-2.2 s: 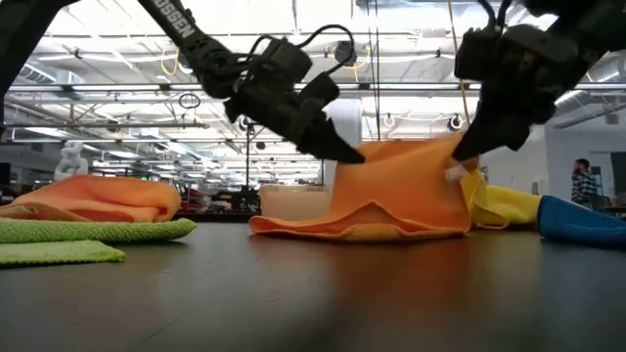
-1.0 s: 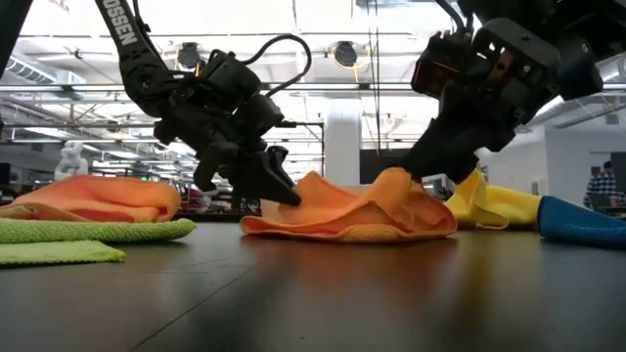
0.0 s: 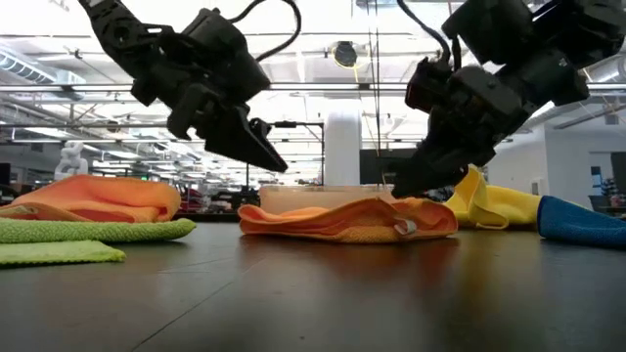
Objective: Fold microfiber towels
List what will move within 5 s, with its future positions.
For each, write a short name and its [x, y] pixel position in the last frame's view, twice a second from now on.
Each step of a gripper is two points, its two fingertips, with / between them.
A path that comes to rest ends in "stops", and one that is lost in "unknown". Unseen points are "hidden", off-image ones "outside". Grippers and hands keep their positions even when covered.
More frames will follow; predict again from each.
orange microfiber towel: [348, 221] [348, 221] [348, 221] [351, 221] [358, 221] [358, 221] [358, 221] [358, 221] [356, 220] [368, 216] [379, 212]
left gripper: [284, 172]/[288, 167] [297, 172]/[300, 168] [311, 172]/[313, 168] [324, 183]/[327, 179] [339, 199]/[344, 197] [337, 209]/[345, 206] [329, 215]/[339, 212] [314, 217]/[324, 213] [308, 219]/[316, 215] [326, 206]/[333, 202] [344, 194]/[349, 190]
right gripper: [394, 198]/[386, 172] [398, 201]/[391, 183] [402, 204]/[396, 193] [412, 208]/[406, 202] [424, 211]/[418, 206] [420, 211]/[415, 205] [421, 202]/[415, 196] [425, 185]/[421, 178] [425, 186]/[422, 180] [438, 197]/[433, 187] [450, 208]/[445, 194]

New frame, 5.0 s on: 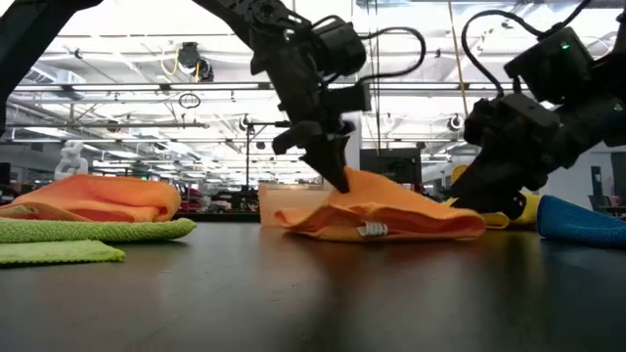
orange microfiber towel: [379, 212] [372, 201] [365, 190] [348, 155] [342, 161] [338, 178] [335, 196] [339, 205] [337, 208] [336, 208] [329, 208]
left gripper: [344, 194]/[349, 190] [339, 177]/[344, 173] [335, 161]/[339, 157] [312, 132]/[317, 128] [298, 142]/[303, 139] [287, 164]/[293, 161] [277, 185]/[283, 182] [279, 184]/[286, 180] [290, 154]/[294, 150] [300, 167]/[304, 163] [274, 171]/[278, 168]
right gripper: [450, 208]/[445, 194] [441, 201]/[437, 191] [432, 193]/[428, 188] [410, 137]/[407, 134] [396, 141]/[393, 138] [385, 163]/[381, 160] [374, 184]/[370, 181] [379, 183]/[372, 180] [380, 151]/[373, 144] [386, 136]/[380, 130] [393, 115]/[389, 107]

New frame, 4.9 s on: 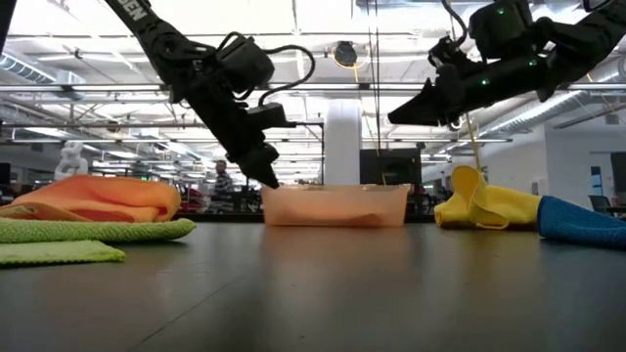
left gripper: [275, 189]/[279, 186] [271, 101]/[275, 97] [266, 91]/[270, 85] [251, 110]/[255, 102] [250, 110]/[255, 101] [248, 110]/[255, 101] [234, 143]/[241, 138] [190, 142]/[194, 139] [150, 171]/[155, 169] outside outside
right gripper: [393, 123]/[387, 116] [390, 81]/[393, 70] [386, 94]/[390, 84] [377, 136]/[373, 130] [382, 152]/[378, 147] [388, 168]/[384, 165] [408, 150]/[404, 145] [446, 194]/[442, 189] [479, 200]/[474, 193] [483, 194]/[478, 186] [479, 188]/[474, 180]

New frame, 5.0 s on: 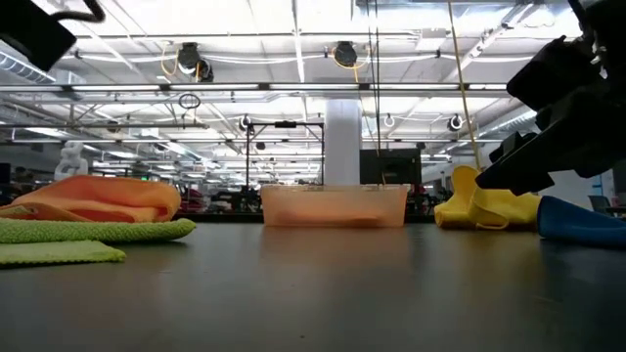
green microfiber towel: [78, 240] [78, 240] [78, 240] [77, 199] [75, 158] [105, 136] [139, 138] [150, 142] [199, 145] [281, 148] [362, 152]
right gripper: [479, 188]/[474, 180] [479, 188]/[474, 180] [473, 187]/[468, 179] [447, 135]/[455, 119] [421, 82]/[442, 59] [392, 88]/[402, 73] [348, 180]/[343, 163] [334, 239]/[320, 215] outside outside outside

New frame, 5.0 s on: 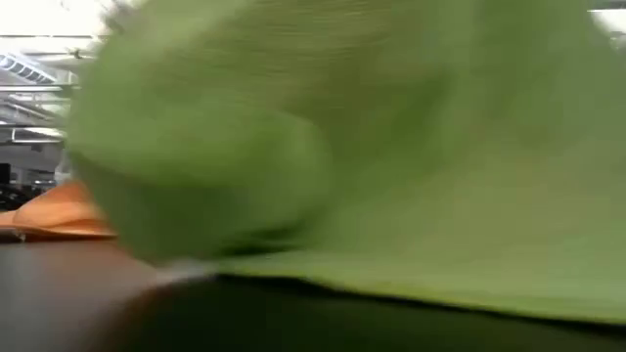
green microfiber towel: [362, 152] [540, 156] [545, 170] [549, 182] [553, 193] [555, 196] [552, 186] [540, 140] [526, 103] [541, 132] [539, 132]
left gripper: outside outside outside [395, 121]/[388, 138] [467, 148]/[454, 164] [490, 119]/[488, 138] [505, 55]/[513, 82] [502, 7]/[513, 32] [469, 0]/[481, 19] [455, 7]/[469, 34] [433, 44]/[441, 66]

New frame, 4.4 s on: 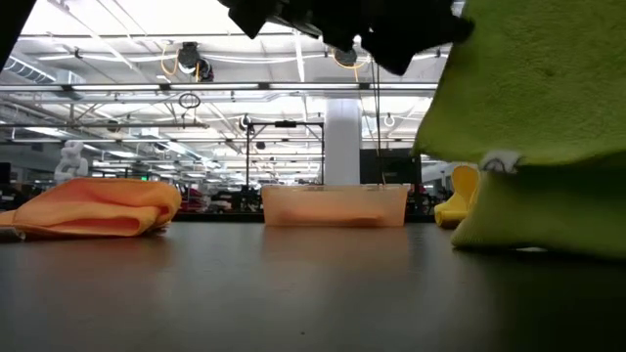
green microfiber towel: [541, 132] [540, 132] [538, 132] [540, 131] [542, 130] [545, 129] [498, 132] [411, 155] [344, 176] [350, 188] [357, 200]
left gripper: [460, 0]/[474, 27] [437, 37]/[446, 60] [415, 74]/[418, 93] [412, 88]/[412, 102] [422, 86]/[420, 96] [431, 84]/[429, 90] outside outside outside outside [234, 158]/[240, 154]

